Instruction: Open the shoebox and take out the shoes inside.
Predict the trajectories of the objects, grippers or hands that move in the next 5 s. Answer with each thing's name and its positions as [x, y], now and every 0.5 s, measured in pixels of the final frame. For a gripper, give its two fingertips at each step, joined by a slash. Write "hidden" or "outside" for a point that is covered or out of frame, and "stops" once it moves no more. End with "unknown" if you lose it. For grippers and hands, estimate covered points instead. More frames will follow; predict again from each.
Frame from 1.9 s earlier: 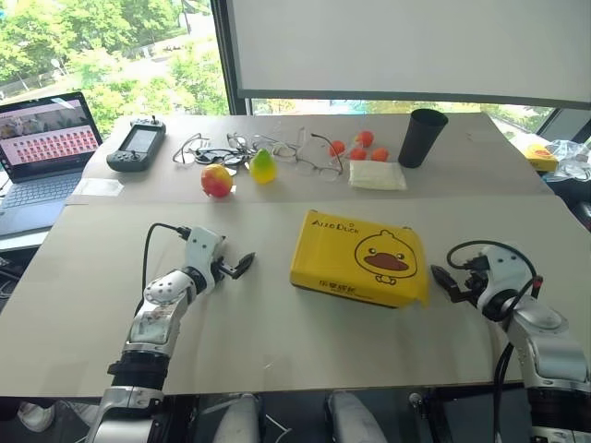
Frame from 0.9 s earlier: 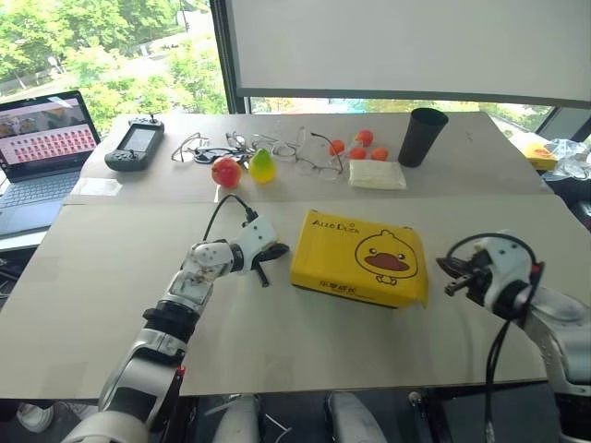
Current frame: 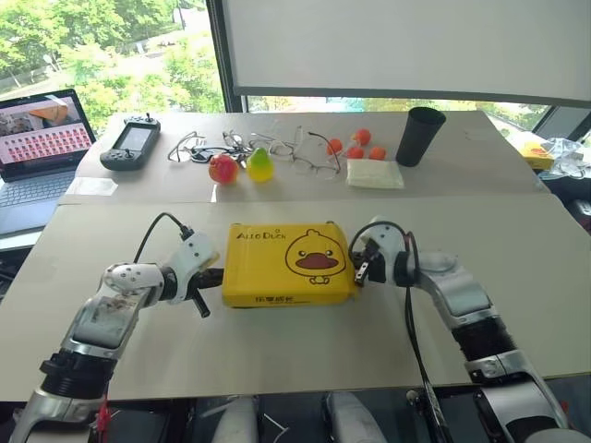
yellow duck shoebox: [289, 265] [293, 266] [292, 266] [278, 264] [277, 248] [274, 250] [273, 251] [273, 251] [272, 252] [274, 238] [274, 222]
pink shoe: hidden hidden hidden [272, 278] [272, 278] [269, 278] [269, 278] [269, 278] [265, 277] [267, 253] [270, 218]
pink shoe: hidden hidden hidden [281, 249] [281, 246] [279, 246] [278, 246] [278, 246] [277, 246] [279, 231] hidden
red-yellow apple: [223, 169] [211, 184] [231, 164] [235, 165] [232, 165] [238, 166] [246, 168] [250, 168] [250, 168] [247, 166] [249, 157]
yellow-green pear: [260, 165] [260, 166] [261, 165] [276, 158] stops
left gripper: [232, 276]/[228, 272] [202, 273]/[197, 269] [189, 284]/[175, 253] [196, 325]/[183, 286] [199, 336]/[183, 296] [198, 295]/[180, 257] [198, 287]/[179, 249] [200, 290]/[181, 251] [203, 291]/[186, 251] [206, 288]/[189, 249] [213, 283]/[199, 244]
right gripper: [345, 258]/[349, 255] [356, 272]/[360, 269] [350, 292]/[351, 288] [334, 268]/[334, 264] [324, 208]/[325, 205] [298, 246]/[300, 228] [293, 281]/[295, 250] [296, 279]/[297, 255] [291, 275]/[294, 261] [293, 260]/[296, 247] [295, 228]/[296, 216]

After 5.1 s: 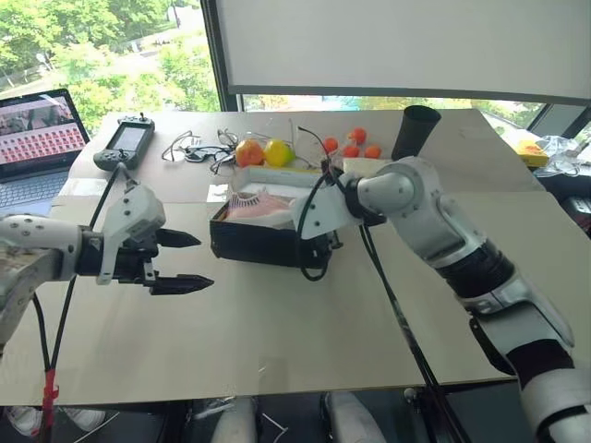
yellow duck shoebox: [273, 219] [272, 209] [272, 234] [275, 235] [277, 234] [271, 234] stops
pink shoe: [271, 211] [269, 188] [266, 220] [288, 163] [375, 154] [416, 213] [428, 227] [427, 227] [425, 228] [425, 228] hidden
red-yellow apple: [249, 155] [255, 150] [256, 152] [261, 152] [262, 152] [253, 154] stops
yellow-green pear: [279, 154] [284, 155] [284, 161] [288, 163] [288, 165] [280, 168] [282, 166] [281, 166] [282, 162] [280, 166] [279, 167]
left gripper: [214, 281]/[201, 243] [225, 278]/[215, 238] [220, 264]/[211, 226] [224, 263]/[215, 226] [231, 265]/[223, 228] [235, 266]/[227, 228] [223, 260]/[211, 225] [211, 255]/[193, 222] [209, 254]/[187, 221] [211, 248]/[189, 214] [211, 242]/[189, 208]
right gripper: [295, 221]/[296, 209] [295, 199]/[295, 188] [295, 226]/[295, 217] [325, 178]/[328, 166] [407, 171]/[411, 158] [437, 223]/[440, 209] [315, 222]/[326, 188] [280, 242]/[284, 217] [278, 246]/[280, 228] [272, 244]/[275, 226] [288, 249]/[292, 230]

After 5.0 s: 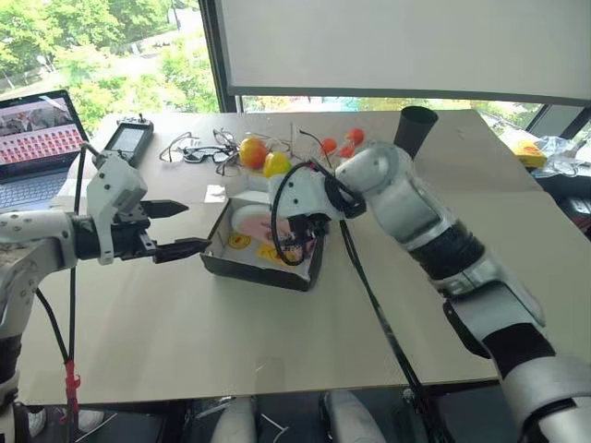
yellow duck shoebox: [268, 235] [271, 236] [272, 235] [262, 232] [259, 221] [268, 231] [265, 239] [258, 222] [256, 223] [260, 216] [258, 217]
pink shoe: [274, 229] [274, 230] [275, 231] [268, 225] [261, 214] [274, 230] [270, 239] [260, 220] [258, 203] [328, 135] [357, 171]
yellow-green pear: [279, 167] [280, 167] [280, 169] [277, 165] [286, 159] [286, 162] [286, 164] [286, 162] [289, 161] [288, 156] [285, 156]
left gripper: [211, 242]/[189, 208] [215, 253]/[192, 220] [211, 256]/[187, 223] [213, 256]/[191, 221] [223, 247]/[198, 214] [227, 239]/[205, 205] [227, 231]/[203, 198] [236, 248]/[217, 216] [240, 249]/[219, 217] [235, 266]/[213, 233] [232, 242]/[209, 207]
right gripper: [288, 249]/[292, 230] [297, 251]/[299, 236] [289, 252]/[292, 238] [282, 247]/[284, 235] [279, 234]/[282, 223] [286, 243]/[284, 230] [290, 248]/[288, 234] [278, 231]/[280, 221] [258, 193]/[254, 184] [326, 114]/[319, 108] [362, 159]/[365, 147]

